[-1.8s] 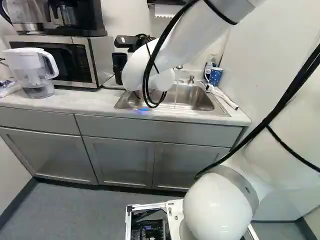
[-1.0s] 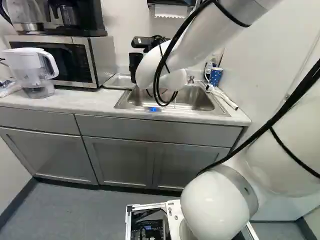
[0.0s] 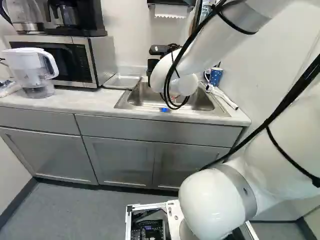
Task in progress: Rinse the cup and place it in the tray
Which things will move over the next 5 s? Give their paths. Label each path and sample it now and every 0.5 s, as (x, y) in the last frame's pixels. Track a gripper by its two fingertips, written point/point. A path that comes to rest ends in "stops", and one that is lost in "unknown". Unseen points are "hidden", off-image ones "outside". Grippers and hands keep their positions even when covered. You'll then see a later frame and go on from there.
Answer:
dark blue cup: (154, 73) (161, 78) (169, 83) (176, 87) (177, 87) stops
robot gripper: (147, 73)/(161, 73) (155, 78)/(168, 78) (162, 83)/(175, 83) (170, 86)/(182, 87) (170, 87)/(183, 87) stops

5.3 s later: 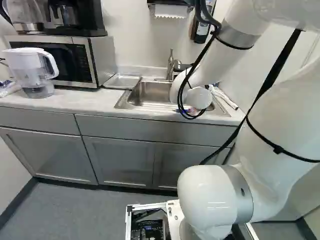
dark blue cup: (178, 88) (178, 88) (178, 88) (178, 88) (178, 88) (178, 88) (178, 88) (178, 88) (173, 87) (166, 86) (158, 83)
robot gripper: (172, 88)/(185, 88) (172, 88)/(185, 88) (172, 88)/(185, 88) (172, 88)/(185, 88) (172, 88)/(185, 88) (172, 88)/(185, 88) (172, 88)/(185, 88) (171, 87)/(184, 88) (167, 87)/(180, 87) (159, 86)/(172, 86) (152, 83)/(165, 83)

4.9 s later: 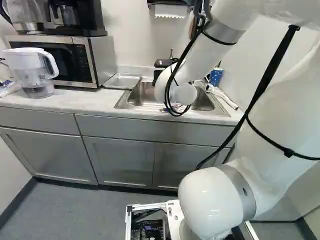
dark blue cup: (159, 83) (154, 80) (147, 76) (143, 71) (143, 70) (142, 70) (141, 70) (141, 69) (140, 68) stops
robot gripper: (153, 83)/(166, 83) (148, 80)/(161, 80) (141, 76)/(154, 76) (137, 71)/(150, 71) (136, 68)/(149, 71) (136, 66)/(149, 71) (137, 64)/(147, 72) (137, 62)/(145, 72) (138, 61)/(143, 73) (139, 60)/(142, 73) (140, 59)/(141, 72)

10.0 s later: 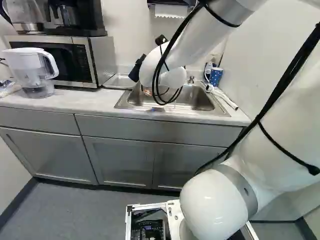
dark blue cup: (141, 69) (141, 69) (142, 69) (141, 69) (138, 68) (131, 66) (127, 67) (125, 68) hidden hidden hidden
robot gripper: (137, 63)/(146, 72) (136, 65)/(147, 71) (135, 67)/(148, 69) (135, 68)/(148, 68) (131, 67)/(144, 67) (125, 66)/(137, 66) (121, 66)/(133, 66) (119, 69)/(131, 69) (119, 72)/(131, 72) (117, 73)/(134, 73) (114, 72)/(136, 72)

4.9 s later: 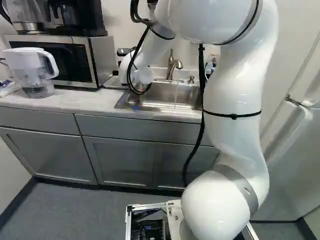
robot gripper: (114, 73)/(137, 73) (114, 69)/(136, 69) (114, 65)/(136, 65) (114, 60)/(137, 60) (115, 56)/(138, 56) (118, 51)/(140, 51) (124, 46)/(146, 46) (131, 40)/(153, 40) (138, 36)/(161, 36) (145, 34)/(167, 34) (150, 35)/(171, 36)

